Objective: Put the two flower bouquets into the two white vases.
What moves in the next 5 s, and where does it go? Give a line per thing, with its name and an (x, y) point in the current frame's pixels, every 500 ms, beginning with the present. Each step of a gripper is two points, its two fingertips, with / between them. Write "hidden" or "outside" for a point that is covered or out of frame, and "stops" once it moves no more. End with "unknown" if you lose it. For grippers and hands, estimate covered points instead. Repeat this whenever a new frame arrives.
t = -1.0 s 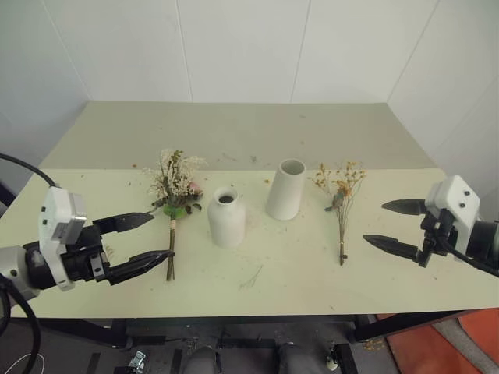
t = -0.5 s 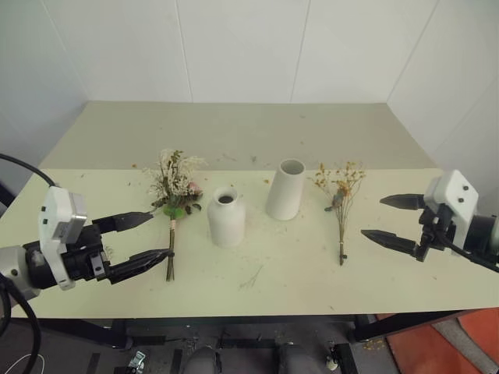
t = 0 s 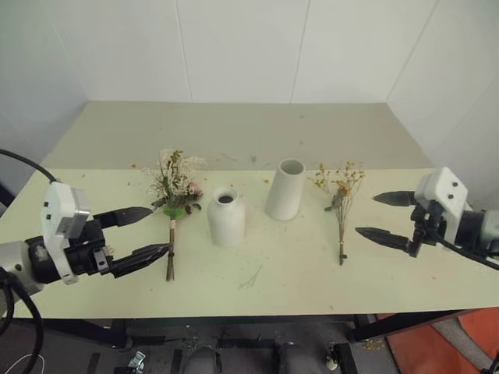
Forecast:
yellow dried flower bouquet: (339, 203) (339, 203) (339, 203) (339, 196) (375, 96) (337, 61) (312, 73) (304, 107) (296, 142) (298, 141) (302, 143)
pink rose and white flower bouquet: (171, 202) (171, 202) (171, 202) (171, 202) (171, 202) (171, 202) (171, 202) (171, 202) (171, 202) (160, 202) (149, 122)
left gripper: (153, 211)/(172, 246) (165, 201)/(183, 234) (167, 197)/(186, 233) (168, 193)/(186, 230) (160, 179)/(179, 215) (158, 174)/(178, 210) (157, 181)/(174, 213) (155, 205)/(168, 222) (154, 228)/(161, 231) (150, 239)/(154, 243) (151, 173)/(158, 187)
right gripper: (373, 198)/(355, 229) (337, 213)/(330, 218) (332, 224)/(328, 229) (342, 216)/(339, 222) (351, 141)/(348, 144) (314, 110)/(310, 113) (301, 118)/(295, 124) (311, 144)/(301, 162) (322, 171)/(307, 199) (310, 168)/(300, 203) (317, 181)/(308, 216)

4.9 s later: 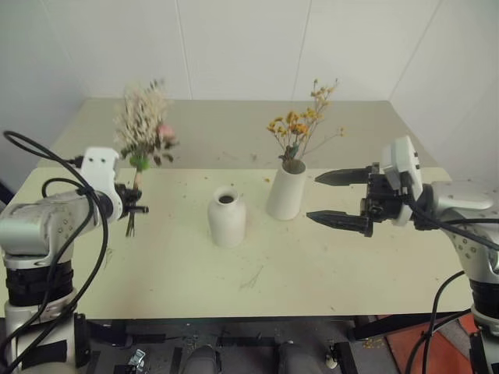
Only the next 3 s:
pink rose and white flower bouquet: (142, 146) (176, 27) (202, 47) (227, 68) (221, 104) (217, 131) (218, 137)
left gripper: (141, 193)/(148, 210) (191, 92)/(197, 95) (209, 116)/(215, 120) (227, 141)/(233, 145) (219, 154)/(239, 165) (172, 182)/(196, 205) (134, 195)/(155, 225)
right gripper: (314, 179)/(306, 214) (326, 188)/(318, 222) (333, 189)/(324, 224) (339, 191)/(329, 226) (341, 190)/(331, 225) (345, 192)/(335, 227) (350, 194)/(339, 227)

